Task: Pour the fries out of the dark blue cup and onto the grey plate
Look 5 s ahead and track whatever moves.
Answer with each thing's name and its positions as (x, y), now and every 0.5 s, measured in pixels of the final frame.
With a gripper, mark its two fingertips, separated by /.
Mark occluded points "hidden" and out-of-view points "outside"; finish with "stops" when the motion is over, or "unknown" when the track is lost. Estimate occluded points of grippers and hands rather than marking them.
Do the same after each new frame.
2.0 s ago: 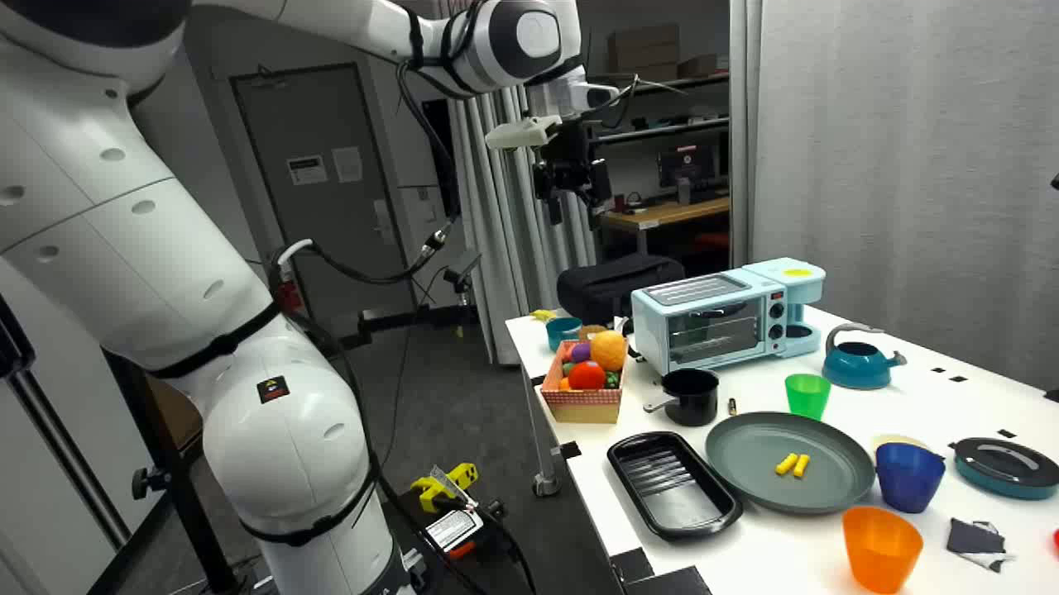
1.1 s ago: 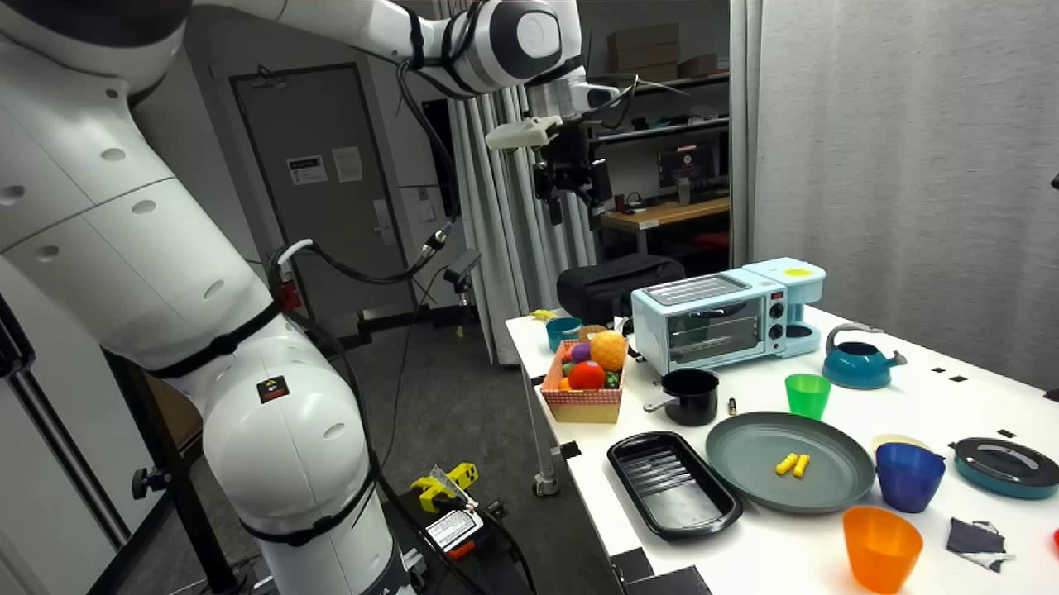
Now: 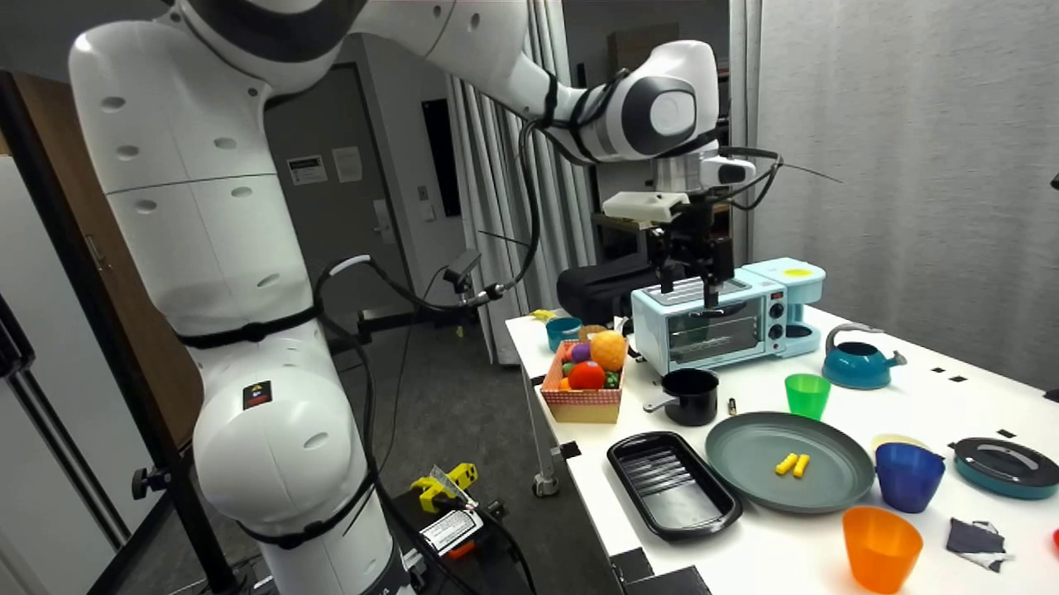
dark blue cup: (908, 476) (908, 476) (908, 476) (908, 476) (908, 476) (908, 476) (908, 476) (908, 476) (914, 477) (927, 479) (910, 442)
gripper: (712, 306)/(672, 293) (782, 340)/(735, 326) (859, 357)/(804, 343) (860, 357)/(805, 343) (864, 374)/(811, 357) (900, 416)/(850, 394) (959, 456)/(907, 430) (969, 485)/(917, 457) (958, 500)/(926, 482) (953, 492)/(947, 488) (938, 430)/(936, 429)

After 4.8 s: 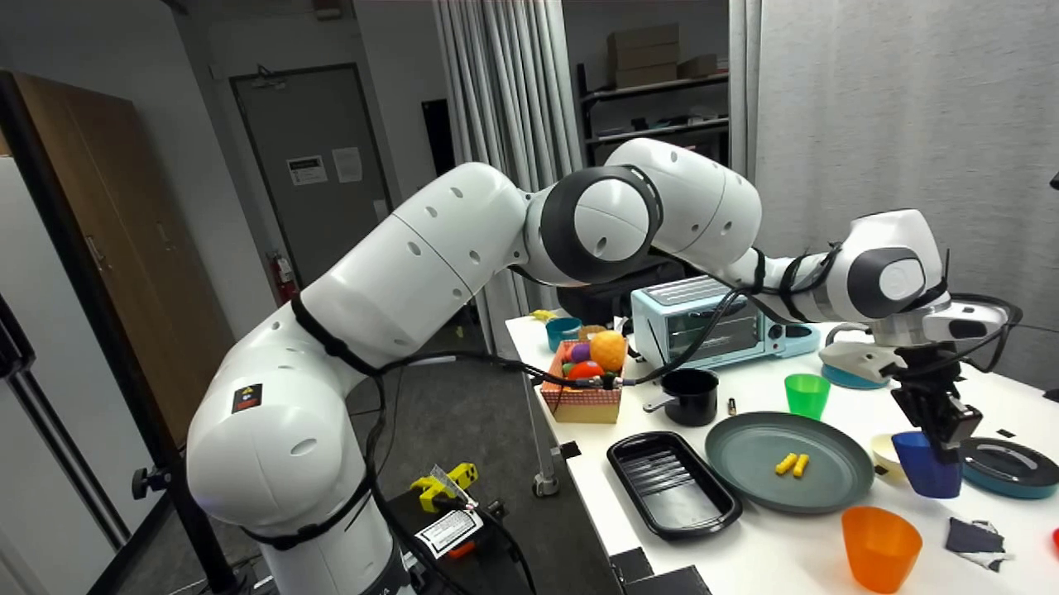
dark blue cup: (928, 464) (883, 408) (842, 359) (822, 364) (806, 357) (808, 328) (813, 281) (826, 245) (838, 208) (847, 173) (844, 144)
gripper: (950, 463)/(947, 462) (904, 382)/(902, 381) (868, 354)/(865, 353) (841, 359)/(838, 359) (814, 354)/(811, 354) (826, 314)/(823, 314) (836, 278)/(833, 278) (840, 249)/(837, 248) (853, 210)/(850, 210) (864, 181)/(860, 180) (870, 156)/(866, 156)

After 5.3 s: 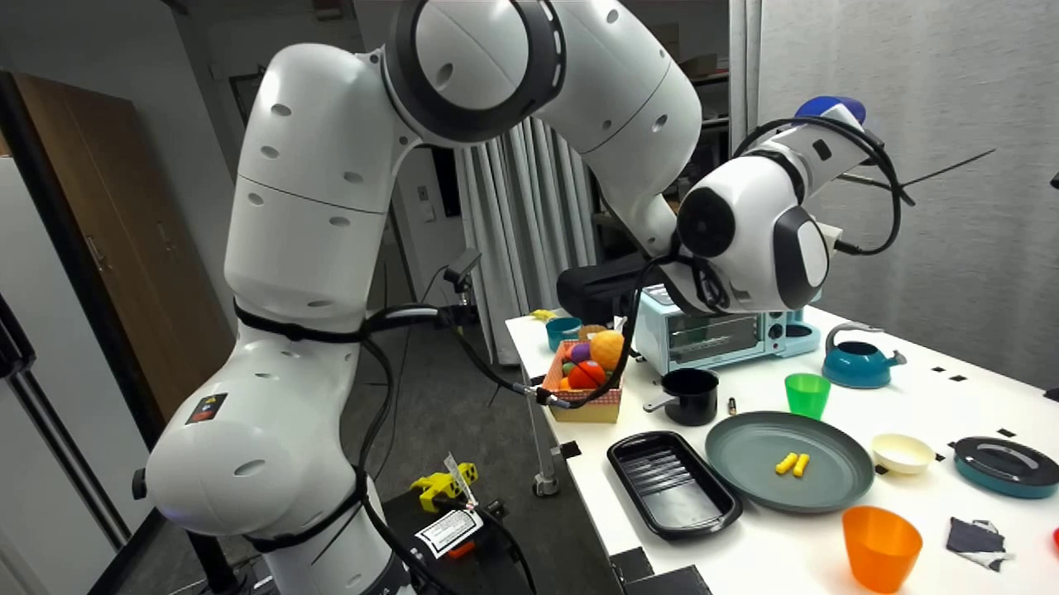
dark blue cup: (829, 121) (809, 99) (805, 111) (802, 126) (801, 138) (824, 140) (893, 149) (968, 201) (1023, 326) (959, 425) (901, 462)
gripper: (851, 128)/(847, 127) (833, 98)/(829, 98) (840, 109)/(836, 109) (830, 130)/(827, 130) (826, 139)/(823, 139) (842, 143)/(839, 143) (913, 139)/(910, 139) (997, 190)/(994, 189) (1057, 321)/(1055, 319) (987, 425)/(984, 424) (918, 463)/(916, 462)

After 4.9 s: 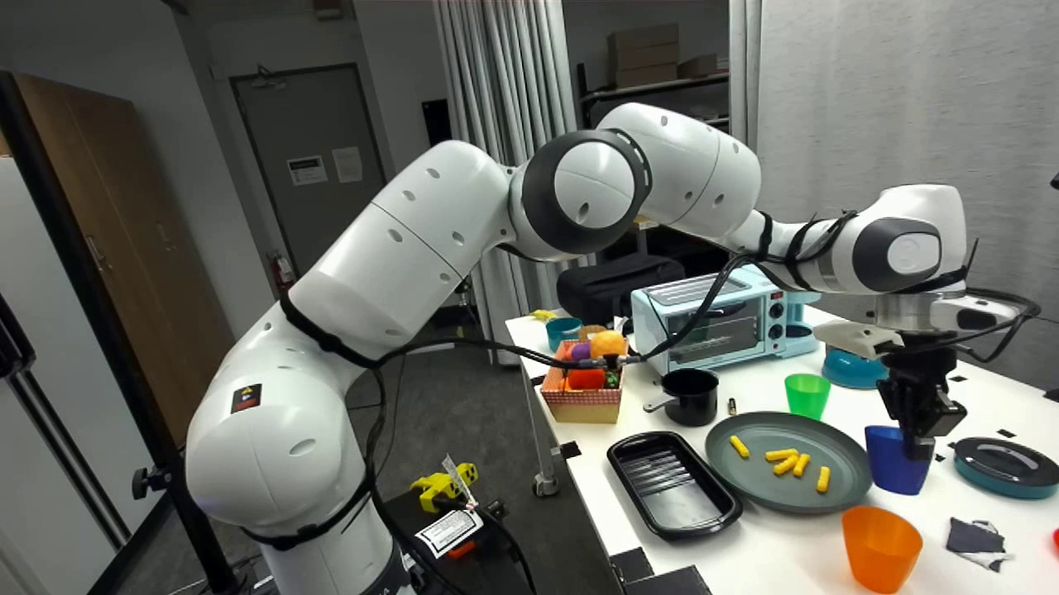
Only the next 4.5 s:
dark blue cup: (898, 459) (914, 476) (903, 483) (911, 489) stops
gripper: (920, 459)/(918, 458) (939, 481)/(937, 479) (926, 487)/(923, 485) (957, 488)/(933, 474) (983, 473)/(931, 444) (948, 389)/(893, 367) (896, 352)/(839, 334) (877, 347)/(817, 329) stops

